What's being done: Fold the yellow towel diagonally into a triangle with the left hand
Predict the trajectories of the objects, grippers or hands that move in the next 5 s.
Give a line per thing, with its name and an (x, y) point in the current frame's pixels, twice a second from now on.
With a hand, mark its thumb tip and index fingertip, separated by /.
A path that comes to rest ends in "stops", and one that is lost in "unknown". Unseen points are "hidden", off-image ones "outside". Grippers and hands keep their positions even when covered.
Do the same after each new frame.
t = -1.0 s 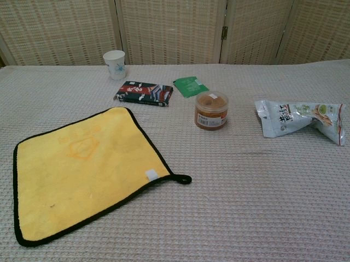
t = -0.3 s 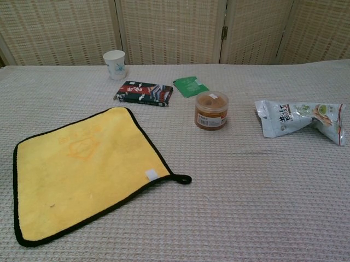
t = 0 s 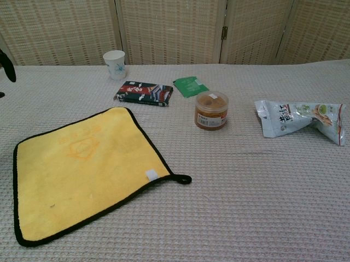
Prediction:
yellow towel with dark backing: (81, 170) (81, 170) (81, 170) (81, 170) (81, 170) (81, 169) (83, 168) (83, 168) (78, 173) (74, 179) (73, 181)
left robot hand: (4, 94)/(14, 81) (55, 89)/(64, 81) (89, 92)/(97, 87) (100, 101)/(106, 97) (104, 110)/(110, 105) (109, 114)/(112, 108) (114, 113)/(115, 106) (103, 117)/(105, 109) (70, 131)/(70, 124) (36, 155)/(36, 149) (17, 180)/(20, 171)

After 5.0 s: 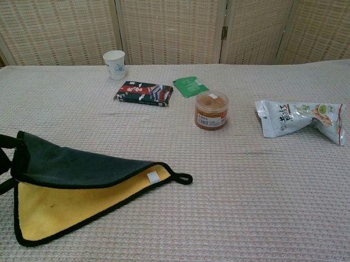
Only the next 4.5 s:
left robot hand: (17, 180)/(20, 171) (10, 193)/(16, 183) (5, 180)/(33, 145) (17, 142)/(39, 122) (29, 147)/(50, 135) (10, 152)/(30, 142) (4, 154)/(21, 146) (0, 161)/(15, 151) outside outside

